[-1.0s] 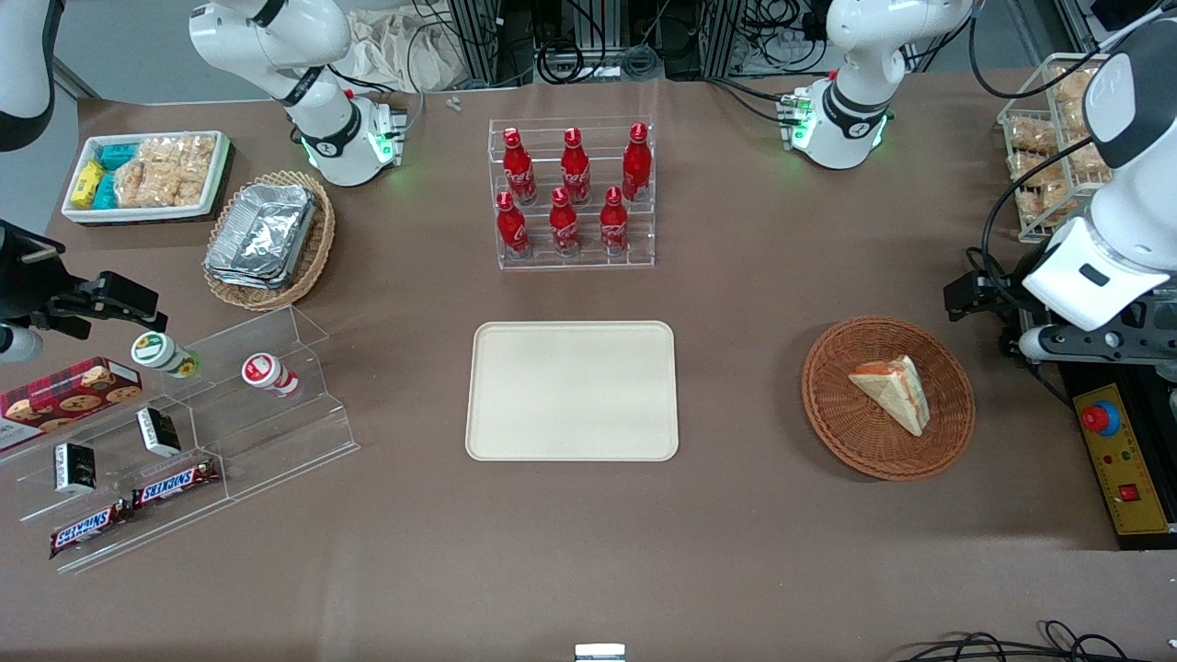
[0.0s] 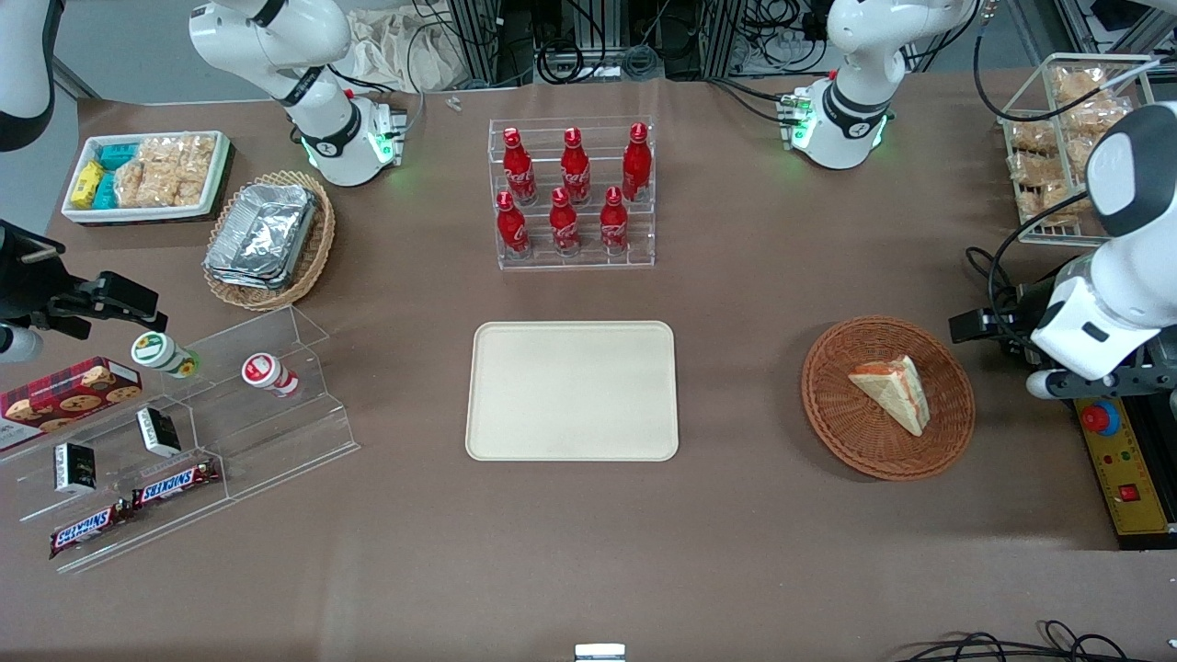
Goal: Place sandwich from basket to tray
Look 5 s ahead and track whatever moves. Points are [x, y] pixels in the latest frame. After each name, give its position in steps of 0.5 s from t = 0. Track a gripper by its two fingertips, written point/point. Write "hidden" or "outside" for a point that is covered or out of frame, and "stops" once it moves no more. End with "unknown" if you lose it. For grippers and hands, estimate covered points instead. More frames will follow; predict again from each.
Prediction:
triangular sandwich: [894, 392] [894, 392] [894, 392] [894, 392] [894, 392] [894, 392] [894, 392] [908, 395] [957, 374] [944, 340] [849, 335]
gripper: [956, 347]/[1023, 343] [936, 366]/[992, 346] [915, 390]/[954, 356] [900, 407]/[930, 367] [890, 403]/[919, 364] [884, 402]/[916, 366] [887, 397]/[903, 377] [904, 395]/[912, 385] [956, 375]/[964, 366] [944, 331]/[958, 325] [831, 308]/[846, 306]

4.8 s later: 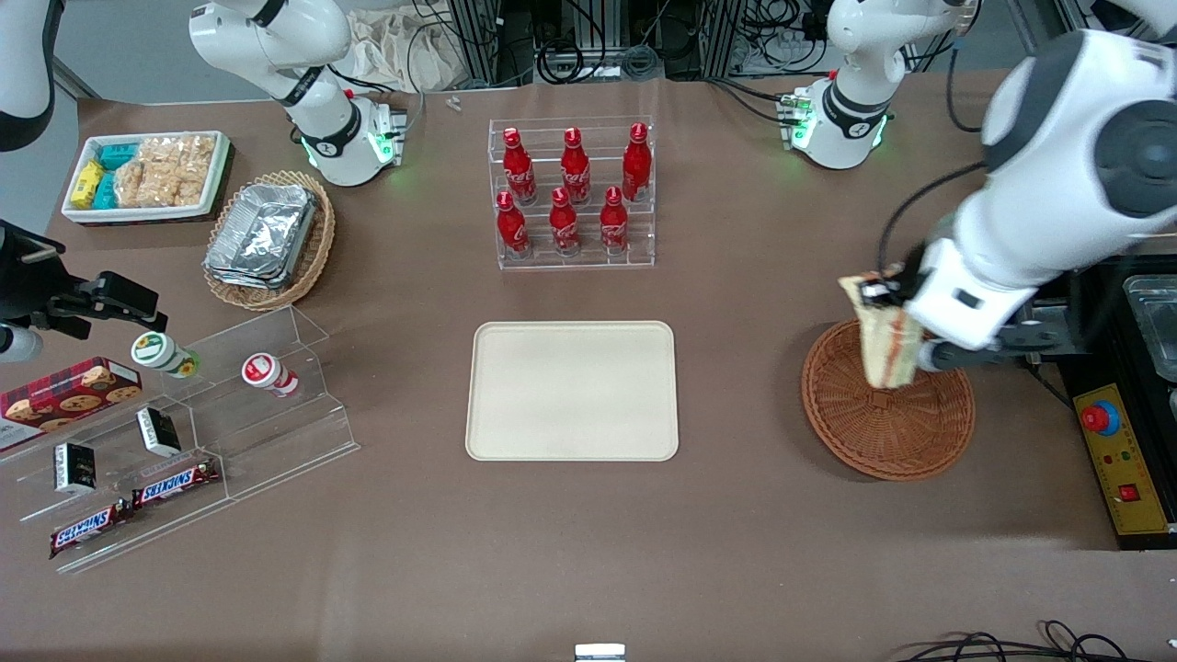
triangular sandwich: [885, 329] [787, 346] hidden hidden hidden hidden hidden [647, 392] stops
gripper: [878, 313]/[893, 310] [775, 317]/[789, 316] [708, 353]/[721, 352] [665, 365]/[677, 365] [652, 373]/[663, 373] [646, 379]/[656, 379] [637, 382]/[666, 381] [646, 394]/[699, 389] [731, 385]/[791, 368] [854, 356]/[920, 344] [878, 323]/[947, 319]

